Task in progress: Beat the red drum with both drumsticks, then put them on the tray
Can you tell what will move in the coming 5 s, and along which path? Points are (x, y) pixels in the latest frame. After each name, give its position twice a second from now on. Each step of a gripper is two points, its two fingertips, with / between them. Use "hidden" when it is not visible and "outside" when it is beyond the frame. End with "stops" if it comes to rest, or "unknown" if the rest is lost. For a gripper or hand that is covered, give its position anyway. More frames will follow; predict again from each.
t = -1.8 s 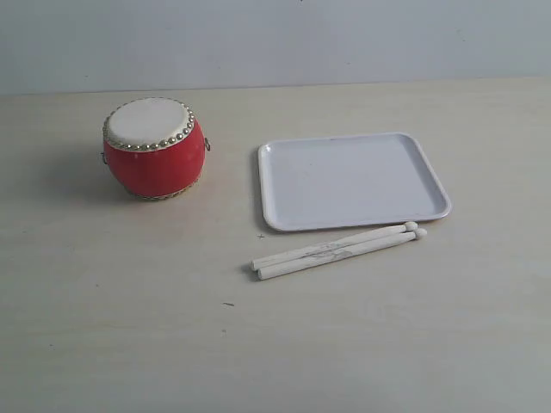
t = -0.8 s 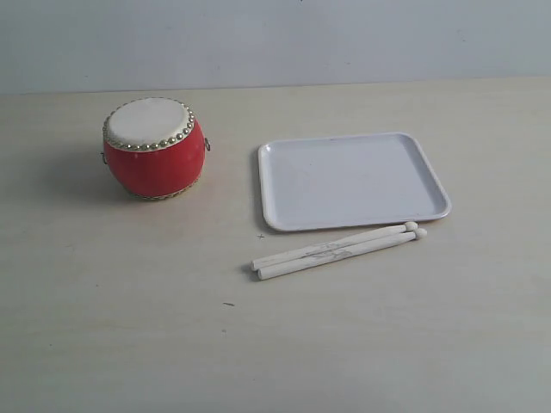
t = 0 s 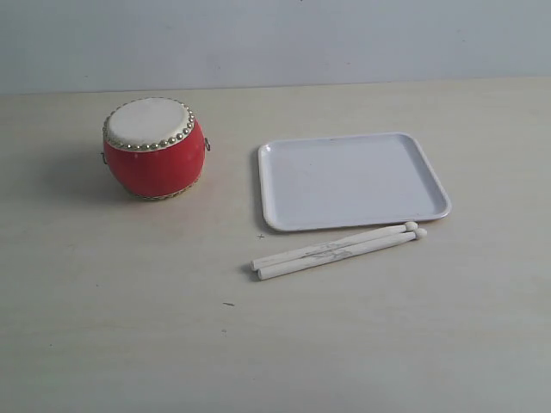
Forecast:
robot's left gripper: outside outside outside outside outside outside (111, 62)/(112, 62) (208, 170)/(208, 170) (271, 220)/(271, 221) (299, 210)/(299, 210) (298, 210)/(310, 231)

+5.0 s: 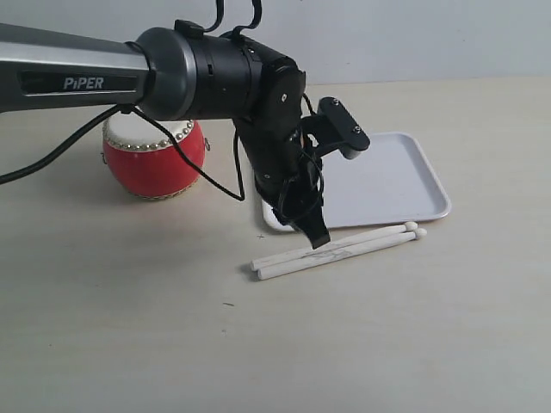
white wooden drumstick: (332, 246) (332, 246) (332, 246) (332, 245) (331, 244) (331, 246) (332, 252) (355, 157) (365, 17) (105, 12) (19, 39)
white wooden drumstick: (341, 254) (341, 254) (341, 253) (345, 252) (354, 258) (363, 273) (362, 271) (359, 266) stops
robot's left gripper: (298, 210)/(310, 231) (309, 224)/(322, 246) (306, 240)/(318, 262) (309, 242)/(320, 264) (314, 242)/(324, 263) (318, 250)/(324, 261) (320, 255)/(326, 267) (356, 186)/(364, 197) (367, 15)/(382, 25) outside outside

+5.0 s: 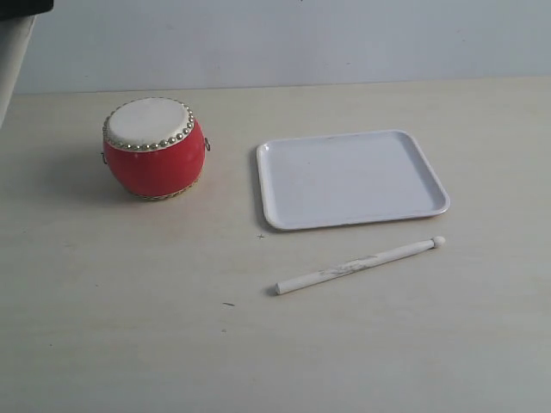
white wooden drumstick: (19, 39) (17, 39) (16, 37) (17, 38) (18, 41) (19, 44) (19, 49) stops
robot's left gripper: outside outside outside outside outside outside outside/(61, 1) outside/(62, 15) stops
robot's right gripper: outside outside outside (483, 57)/(483, 57) (382, 237)/(384, 236) (293, 260)/(341, 248) (294, 241)/(338, 256) (345, 251)/(382, 278) (343, 246)/(378, 275) (342, 246)/(378, 275) (344, 242)/(376, 274)

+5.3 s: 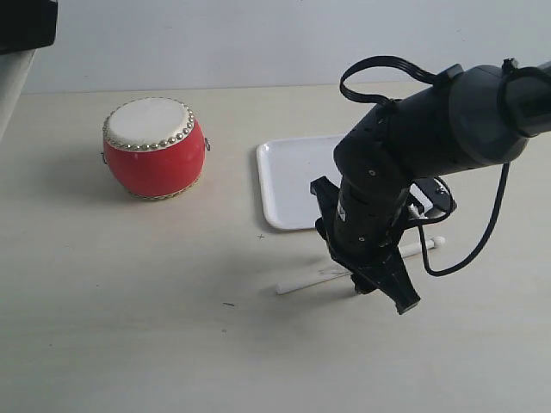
white wooden drumstick: (359, 265) (359, 265) (359, 265) (363, 270) (366, 267) (390, 239) (402, 186) (416, 141) (410, 101) (346, 65) (271, 68)
robot's left gripper: outside/(62, 15) outside/(62, 16) outside/(62, 16) outside/(62, 16) outside/(62, 16) outside/(62, 16) outside/(62, 16) outside/(62, 16) outside/(62, 15) outside outside/(14, 116)
robot's right gripper: (342, 258)/(369, 295) (343, 265)/(369, 302) (348, 267)/(367, 302) (353, 277)/(363, 294) (355, 281)/(363, 292) (389, 253)/(402, 261) (387, 207)/(404, 207) (407, 138)/(427, 140) (413, 128)/(433, 130) (319, 27)/(337, 23) (295, 102)/(305, 89)

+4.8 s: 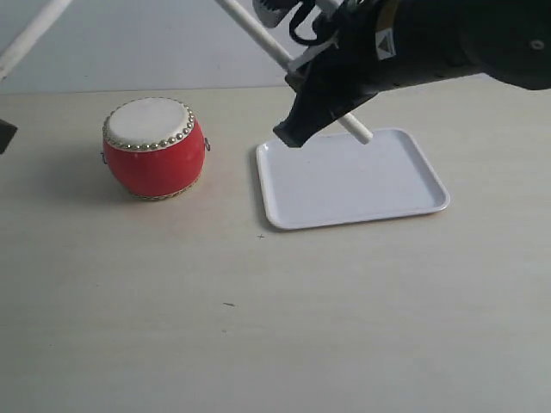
white wooden drumstick: (15, 52) (17, 71) (31, 89) (42, 120) (45, 127) (48, 128) (55, 144) (53, 118) (49, 107) (47, 107) (41, 94)
white wooden drumstick: (288, 63) (237, 79) (231, 110) (242, 112) (240, 98) (236, 85) (236, 83) (235, 98) (241, 116) (239, 110) (238, 124)
robot's left gripper: outside outside outside/(14, 126) (17, 144)/(30, 156) (14, 147)/(26, 160) (14, 146)/(24, 159) (17, 150)/(26, 164) (14, 147)/(23, 161) (12, 135)/(21, 149) (12, 165)/(20, 179) outside/(10, 138)
robot's right gripper: (290, 85)/(301, 71) (252, 104)/(260, 90) (242, 131)/(248, 118) (254, 116)/(258, 103) (240, 116)/(242, 103) (248, 101)/(247, 87) (248, 101)/(247, 87) (247, 116)/(245, 102) (263, 119)/(261, 105) (252, 86)/(252, 71) (260, 138)/(258, 125)

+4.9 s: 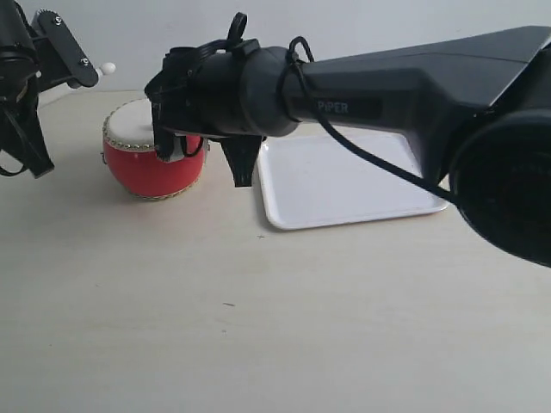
white wooden drumstick: (43, 98) (33, 78) (24, 59) (14, 39) (90, 45) (167, 51) (244, 57) (267, 89) (291, 121) (302, 149) (297, 163)
white wooden drumstick: (238, 123) (238, 128) (237, 133) (236, 138) (273, 112) (311, 87) (349, 62) (342, 92) (335, 122) (332, 151) (332, 169)
robot's left gripper: (0, 124)/(10, 139) (32, 138)/(42, 151) (17, 178)/(25, 191) outside (43, 64)/(58, 75) (153, 34)/(168, 37) (242, 61)/(256, 61) (295, 115)/(307, 113) (312, 148)/(323, 146) (300, 166)/(311, 162) (295, 172)/(305, 169)
robot's right gripper: (258, 133)/(257, 120) (268, 93)/(267, 79) (245, 45)/(248, 29) (260, 150)/(260, 138) (261, 111)/(262, 97) (339, 45)/(350, 36) (340, 73)/(351, 70) (334, 100)/(345, 97) (331, 139)/(341, 136) (329, 158)/(339, 156) (327, 171)/(339, 168)

